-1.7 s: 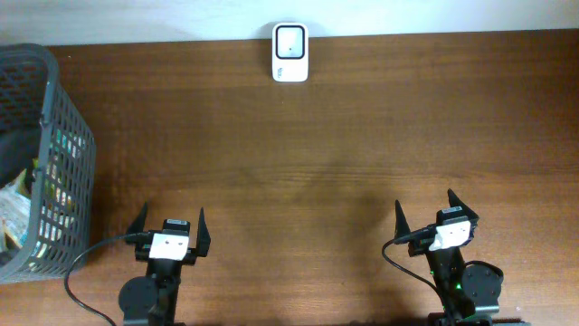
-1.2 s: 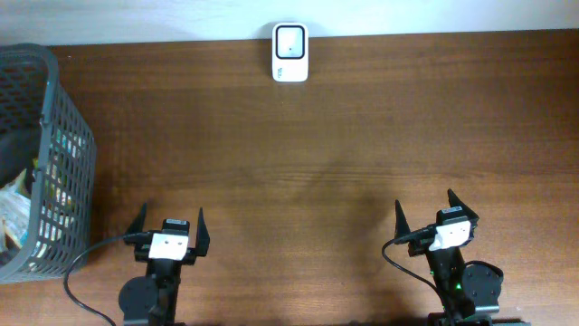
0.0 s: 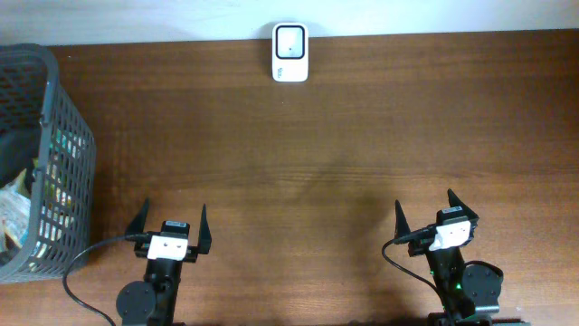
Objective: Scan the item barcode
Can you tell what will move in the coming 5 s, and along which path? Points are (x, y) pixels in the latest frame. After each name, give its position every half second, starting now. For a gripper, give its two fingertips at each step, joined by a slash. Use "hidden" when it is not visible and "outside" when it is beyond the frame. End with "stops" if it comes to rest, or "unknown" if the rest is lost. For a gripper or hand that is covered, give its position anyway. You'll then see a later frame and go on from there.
pale yellow snack bag: (13, 212) (13, 212) (13, 212) (13, 212) (13, 212) (13, 212) (10, 199) (41, 149) (239, 156) (282, 158) (282, 162)
robot's left gripper: (150, 199)/(202, 205) (135, 186)/(192, 192) (117, 85)/(176, 100) (123, 68)/(179, 81) outside/(8, 129) outside/(26, 188) (34, 231)/(34, 231) (24, 94)/(24, 94) (251, 140)/(251, 140) (175, 73)/(219, 71) (152, 73)/(201, 67)
robot's right gripper: (399, 201)/(446, 190) (401, 198)/(449, 187) (397, 201)/(445, 190) (395, 179)/(442, 163) (370, 152)/(407, 143) (371, 152)/(408, 143) (372, 152)/(410, 143) (375, 143)/(409, 135) (405, 122)/(440, 125) (361, 131)/(385, 130) (298, 151)/(298, 151)

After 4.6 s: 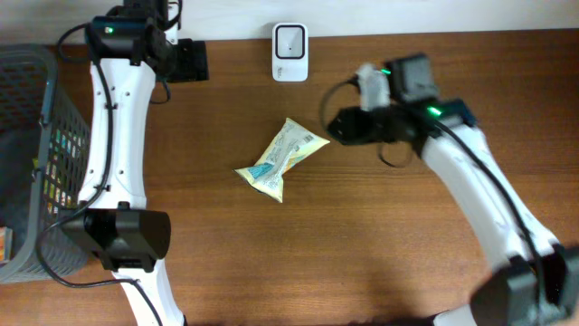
pale yellow snack bag: (282, 158) (281, 163) (280, 162) (284, 162) (288, 162) (268, 166) (299, 143) (328, 108) (326, 78) (324, 47) (317, 32)
robot's right gripper: (330, 127)/(348, 125) (299, 155)/(299, 155) (283, 140)/(288, 139) (237, 183)/(257, 176) (323, 133)/(359, 134) (261, 157)/(290, 162) (295, 147)/(295, 147) (369, 103)/(369, 103) (361, 103)/(361, 103) (328, 33)/(328, 33) (305, 35)/(305, 35)

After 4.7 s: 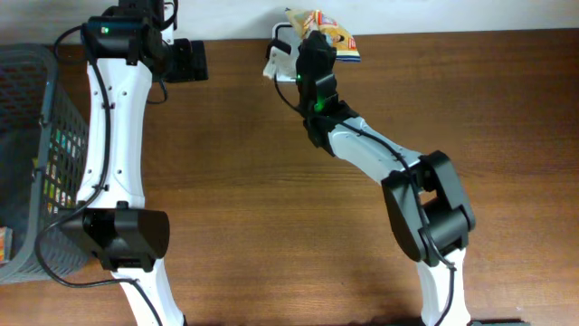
pale yellow snack bag: (324, 35) (312, 30) (310, 28) (318, 27) (346, 33) (418, 106) (455, 151) (451, 163) stops
green snack pouch: (51, 185) (51, 185) (51, 185) (51, 185) (51, 185) (51, 185) (51, 185) (51, 185) (51, 185) (51, 185) (32, 140)
robot's left gripper: (152, 73)/(201, 67) (152, 73)/(201, 67) (152, 73)/(201, 67) (152, 73)/(201, 67) (152, 73)/(201, 67) (152, 73)/(201, 67) (152, 73)/(201, 67) (152, 73)/(201, 67) (158, 74)/(201, 67) outside (45, 204)/(72, 182)
robot's right gripper: (316, 35)/(316, 35) (300, 33)/(300, 33) (303, 39)/(303, 39) (302, 34)/(302, 34) outside (481, 117)/(481, 117) (458, 167)/(474, 188) (416, 131)/(450, 141) (397, 125)/(438, 133) stops

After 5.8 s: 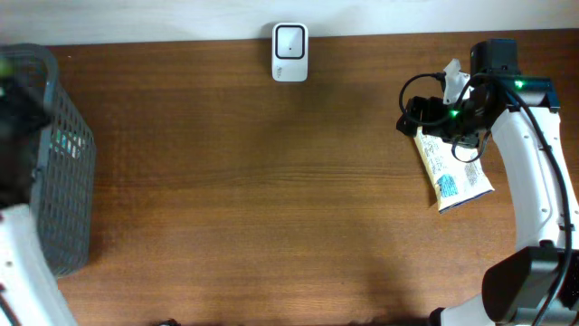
green snack pouch: (3, 69) (197, 132) (274, 157) (274, 157) (278, 156) (282, 157) (332, 99) (319, 104) (303, 32) (305, 32) (314, 38)
robot's left gripper: (13, 98)/(14, 97) (254, 145)/(256, 145) (241, 135)/(268, 129) (147, 98)/(193, 87) stops
robot's right gripper: (397, 125)/(438, 133) (397, 126)/(438, 133) (392, 123)/(431, 131) (264, 167)/(294, 166) (274, 167)/(293, 166) (277, 173)/(282, 173) (338, 108)/(339, 109) (312, 133)/(313, 133) (312, 29)/(313, 27) (316, 38)/(317, 37) (319, 45)/(320, 45)

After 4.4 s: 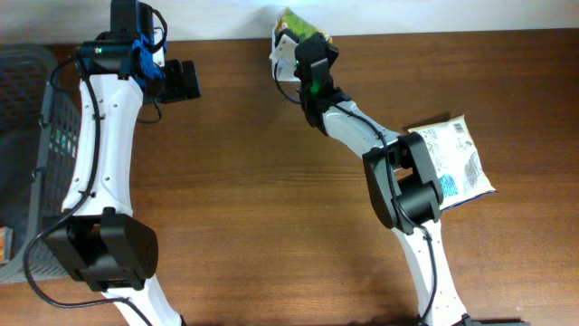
pale yellow snack bag: (451, 163) (451, 163) (451, 163) (457, 163) (464, 163) stops
green snack pouch: (305, 32) (305, 33) (348, 60) (388, 109) (428, 158) stops
small teal tissue pack: (66, 144) (66, 144) (66, 144) (66, 144) (66, 144) hidden (66, 144) (66, 144) (54, 144) (56, 122) (256, 141)
robot's left gripper: (147, 97)/(193, 87) (147, 97)/(193, 87) (147, 97)/(193, 87) (147, 97)/(193, 87) (147, 97)/(193, 87) (156, 100)/(199, 90) outside (30, 159)/(53, 132) (65, 160)/(75, 149) (13, 96)/(31, 83) (266, 147)/(284, 147)
robot's right gripper: (316, 38)/(317, 37) (318, 39)/(318, 38) (367, 90)/(367, 90) (418, 175)/(418, 175) (374, 127)/(411, 123) (333, 140)/(368, 130) (334, 141)/(368, 132) (335, 146)/(369, 137) stops

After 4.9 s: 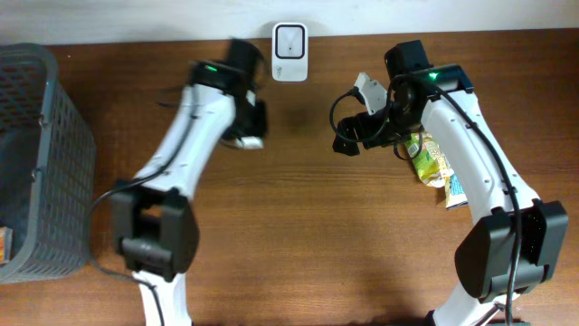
small teal tissue pack: (250, 137) (279, 157) (291, 166) (296, 155) (315, 115) (328, 70) (334, 59) (316, 40) (295, 27) (318, 34) (389, 69)
robot's left gripper: (243, 133)/(260, 131) (243, 145)/(279, 139) (145, 123)/(186, 115) stops
robot's right gripper: (335, 148)/(370, 139) (331, 137)/(365, 133) (292, 165)/(306, 167) (297, 171)/(297, 171) (331, 113)/(331, 113) (340, 62)/(340, 62) (326, 94)/(326, 94) (312, 5)/(313, 5) (301, 32)/(301, 31) (295, 33)/(295, 33) (417, 84)/(417, 84)

